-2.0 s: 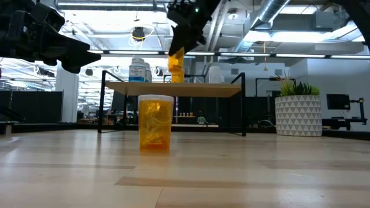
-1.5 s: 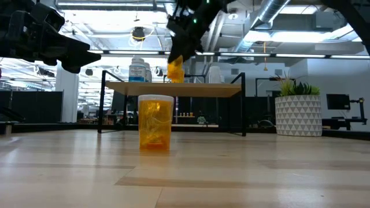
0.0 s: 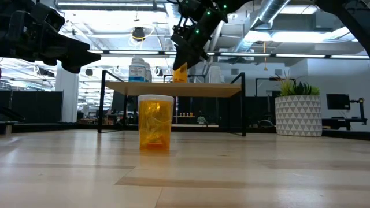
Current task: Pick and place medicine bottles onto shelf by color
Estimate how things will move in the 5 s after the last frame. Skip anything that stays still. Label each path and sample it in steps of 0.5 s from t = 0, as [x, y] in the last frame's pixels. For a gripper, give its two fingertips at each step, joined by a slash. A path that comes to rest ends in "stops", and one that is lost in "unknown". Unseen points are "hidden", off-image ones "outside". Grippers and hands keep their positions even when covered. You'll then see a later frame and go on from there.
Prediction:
robot's right gripper: [173, 69]/[181, 71] [174, 70]/[182, 72] [172, 69]/[180, 71] [172, 69]/[180, 71] [172, 69]/[179, 71] [169, 67]/[178, 69] [166, 57]/[177, 59] [169, 38]/[181, 45] [190, 41]/[197, 48] [213, 37]/[213, 45] [221, 16]/[216, 28]

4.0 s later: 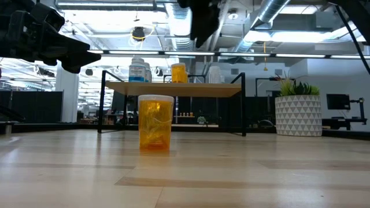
amber pill bottle with white cap: [156, 122] [156, 122] [156, 122] [156, 122] [156, 122] [156, 122] [156, 122] [156, 122] [156, 122] [154, 122] [134, 121]
robot's right gripper: [190, 41]/[197, 48] [213, 37]/[213, 45] [221, 16]/[216, 28] [276, 1]/[263, 18] [218, 4]/[209, 26] [156, 53]/[159, 64] [149, 72]/[156, 80] [153, 75]/[159, 83] [155, 88]/[161, 93] [155, 100]/[162, 102] [142, 121]/[152, 119]

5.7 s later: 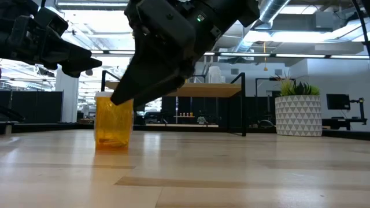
amber pill bottle with white cap: [113, 120] [113, 120] [115, 120] [117, 121] [118, 121] [120, 120] [127, 104] [139, 78] [155, 58] [170, 64] [176, 69]
robot's right gripper: [116, 100]/[131, 106] [108, 91]/[124, 99] [110, 94]/[125, 101] [112, 95]/[126, 102] [115, 97]/[126, 102] [118, 97]/[126, 100] [121, 79]/[129, 84] [133, 61]/[140, 64] [151, 42]/[156, 45] [166, 53]/[171, 55] [172, 58]/[177, 60]

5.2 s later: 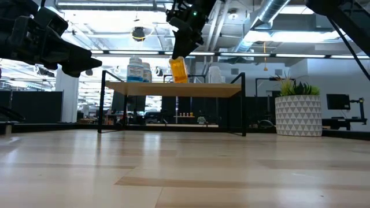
robot's right gripper: [173, 59]/[178, 60] [172, 60]/[177, 61] [172, 60]/[179, 62] [174, 52]/[181, 55] [200, 38]/[202, 42] [230, 28]/[227, 35] [267, 22]/[263, 34] [282, 2]/[270, 18] [299, 14]/[286, 29] [304, 19]/[290, 34] [300, 36]/[287, 49]

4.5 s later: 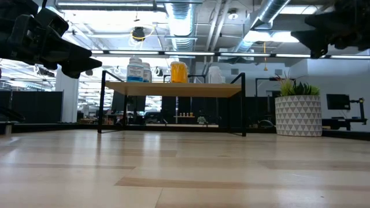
robot's left gripper: [101, 63]/[91, 56] [101, 63]/[91, 56] [101, 63]/[91, 56] [98, 59]/[84, 50] [100, 61]/[89, 52] stops
robot's right gripper: [304, 19]/[290, 34] [300, 36]/[287, 49] [300, 44]/[287, 55] [301, 42]/[288, 56] [301, 41]/[288, 55] [301, 40]/[288, 55] [300, 35]/[287, 51] outside/[290, 3] [248, 13]/[258, 16] [225, 66]/[232, 68] [228, 79]/[232, 79]

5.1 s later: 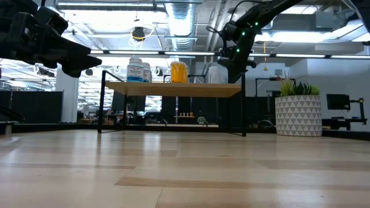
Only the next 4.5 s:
robot's left gripper: [101, 63]/[90, 55] [101, 63]/[90, 55] [101, 63]/[90, 55] [101, 63]/[90, 55] [101, 63]/[90, 55] [101, 63]/[90, 55] [101, 63]/[90, 55] [101, 63]/[90, 55] [101, 63]/[90, 55] [101, 52]/[102, 45]
robot's right gripper: [228, 83]/[231, 82] [223, 84]/[226, 84] [219, 84]/[222, 84] [215, 83]/[217, 83] [214, 83]/[217, 83] [218, 84]/[220, 85] [221, 85]/[223, 86] [219, 85]/[221, 85] [223, 75]/[225, 76] [232, 47]/[233, 48]

